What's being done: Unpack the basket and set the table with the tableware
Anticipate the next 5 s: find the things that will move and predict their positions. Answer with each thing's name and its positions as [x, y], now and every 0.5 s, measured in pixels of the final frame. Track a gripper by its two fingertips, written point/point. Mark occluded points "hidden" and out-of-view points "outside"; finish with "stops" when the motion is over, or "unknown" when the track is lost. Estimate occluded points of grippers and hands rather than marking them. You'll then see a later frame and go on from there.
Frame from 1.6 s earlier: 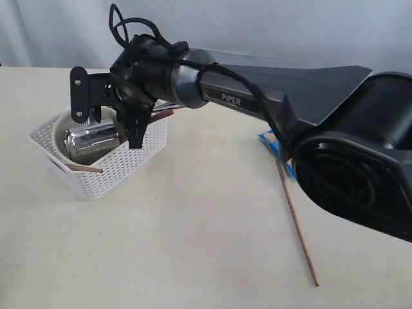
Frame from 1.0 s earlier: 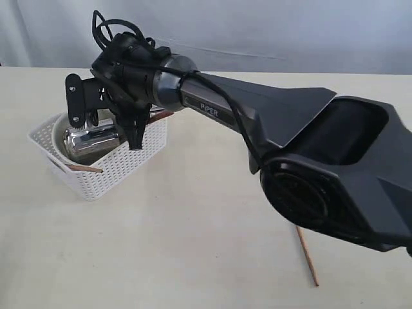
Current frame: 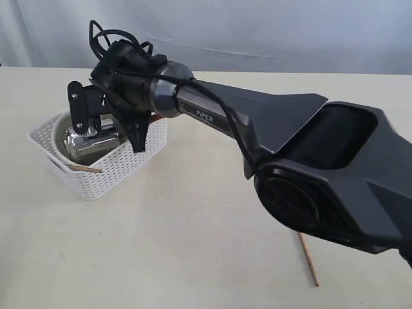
steel table knife: hidden hidden hidden [122, 85] [140, 50] [183, 104] [192, 160] hidden [161, 192] stops
robot's left gripper: outside outside outside outside outside outside outside outside outside [129, 53]/[141, 53] [145, 114]/[156, 117]
robot's right gripper: [134, 118]/[133, 114] [132, 111]/[131, 107] [136, 107]/[135, 103] [149, 84]/[148, 80] [136, 56]/[136, 51] [174, 115]/[173, 110] [189, 167]/[184, 163] [171, 195]/[165, 195] [159, 195]/[153, 195] stops

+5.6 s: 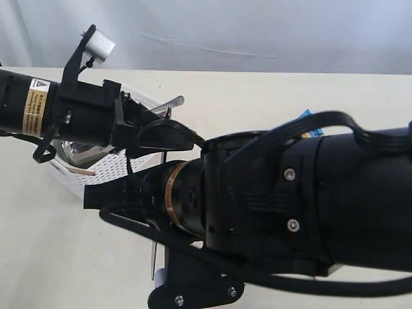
steel table knife: [161, 192] [162, 191] [151, 180] [140, 169] [128, 172] [117, 227] [124, 222] [115, 235] [147, 267] [169, 253] [183, 235]
wooden chopstick: [73, 170] [73, 170] [73, 170] [73, 170] [73, 170] [73, 173] [88, 172] [82, 167] hidden hidden [82, 165]
robot's left gripper: [182, 129]/[197, 139] [190, 129]/[193, 130] [191, 125]/[194, 126] [182, 118]/[186, 119] [150, 98]/[153, 98] [141, 165]/[145, 164] [145, 164]/[149, 163] [134, 153]/[138, 151] [161, 196]/[166, 195] [180, 187]/[185, 185] [189, 166]/[194, 164]
robot's right gripper: [159, 194]/[153, 194] [159, 193]/[153, 193] [161, 192]/[150, 192] [171, 197]/[129, 195] [202, 213]/[162, 188] [256, 149]/[266, 114] [252, 134]/[273, 107] [258, 138]/[280, 112] [259, 138]/[282, 113] [265, 139]/[288, 114] [265, 138]/[288, 114]

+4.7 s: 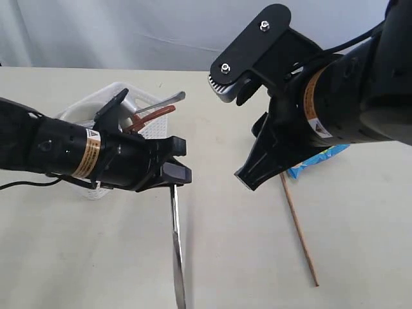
steel table knife: [178, 248] [187, 227] [178, 227] [174, 230] [170, 233] [167, 235] [163, 241] [165, 245] [195, 245] [202, 245] [202, 245]
robot's left gripper: [188, 177]/[193, 175] [198, 165]/[203, 163] [189, 169]/[194, 167] [182, 177]/[187, 175] [180, 176]/[184, 174] [179, 178]/[183, 177] [178, 192]/[182, 190] [183, 190]/[187, 188] [179, 189]/[194, 183] [187, 126]/[202, 119] [104, 61]/[118, 69]
robot's right gripper: [265, 139]/[288, 114] [265, 137]/[289, 113] [266, 136]/[290, 112] [266, 135]/[290, 111] [267, 134]/[291, 110] [267, 133]/[291, 109] [267, 133]/[291, 109] [267, 133]/[291, 109] [267, 133]/[291, 109] [263, 132]/[288, 108] [258, 122]/[283, 99]

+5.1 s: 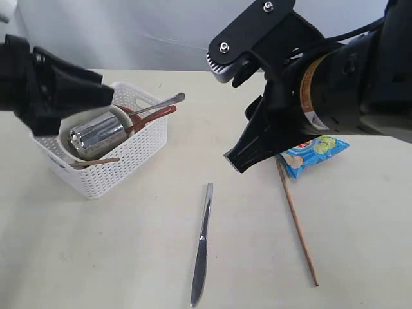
wooden chopstick: [87, 164] [87, 164] [87, 164] [85, 165] [84, 167] [83, 138] [84, 107] [98, 100] [114, 100] [124, 96] [124, 88]
white plastic basket with tableware: [100, 141] [100, 141] [100, 141] [97, 143] [95, 145] [85, 149] stops
robot's left gripper: [102, 79]/[114, 93] [90, 130]/[95, 167] [106, 147]/[109, 182] [117, 154]/[119, 168] [123, 147]/[124, 152] [118, 115]/[118, 118] [107, 51]/[109, 54] [114, 41]/[115, 41] [128, 30]/[129, 30] [125, 15]/[126, 15] [125, 12]/[125, 11]
robot's right gripper: [257, 122]/[282, 99] [253, 120]/[278, 97] [248, 119]/[273, 95] [248, 119]/[272, 95] [248, 119]/[272, 95] [246, 118]/[270, 94] [225, 113]/[250, 89] [150, 107]/[191, 82] [95, 131]/[139, 114] [96, 135]/[140, 119] [89, 128]/[133, 112]

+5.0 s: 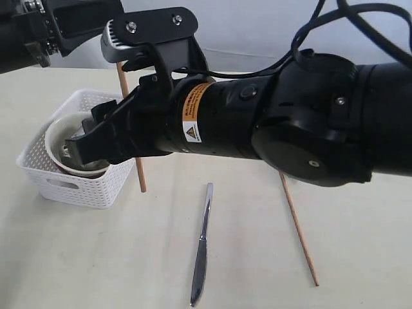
wooden chopstick: [124, 88] [125, 89] [127, 88] [128, 87] [129, 84] [132, 82] [137, 74] [194, 56] [269, 51] [287, 98] [303, 135]
robot's left gripper: [125, 12]/[125, 11] [124, 10]/[125, 10] [122, 8]/[123, 7] [116, 8]/[117, 7] [115, 6]/[116, 6] [113, 10]/[121, 5] [98, 10]/[110, 3] [101, 36]/[113, 33] [112, 110]/[113, 110] [118, 161]/[118, 161] [118, 161]/[118, 161]
robot's right gripper: [89, 128]/[133, 112] [105, 140]/[146, 117] [115, 133]/[144, 119] [121, 100]/[150, 91] [129, 92]/[136, 89] [130, 91]/[136, 89] [134, 82]/[140, 79] [205, 76]/[211, 73] [262, 51]/[268, 47] [276, 89]/[281, 82] [327, 139]/[323, 133]

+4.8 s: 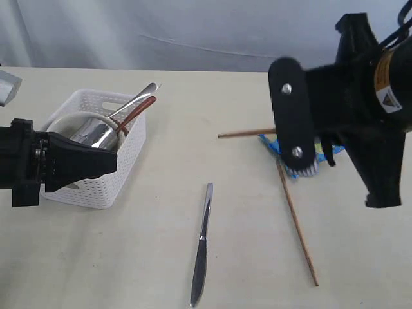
wooden chopstick: [296, 130] [315, 145] [250, 171] [279, 179] [292, 194] [285, 202] [289, 211] [293, 220] [294, 224] stops
robot's left gripper: [118, 161]/[118, 161] [118, 161]/[118, 161] [118, 161]/[118, 161] [118, 161]/[118, 161] [118, 161]/[118, 161] [118, 161]/[118, 161] [118, 162]/[118, 162] [118, 162]/[118, 162] [118, 162]/[118, 162] [118, 162]/[118, 162] [112, 101]/[112, 101]
robot's right gripper: [324, 129]/[323, 121] [322, 135]/[316, 133] [252, 165]/[246, 165] [278, 178]/[273, 178] [295, 185]/[290, 185] [285, 196]/[280, 196] [282, 210]/[277, 211] [289, 209]/[271, 209] [248, 129]/[226, 118] [196, 84]/[208, 60] [192, 103]/[211, 89]

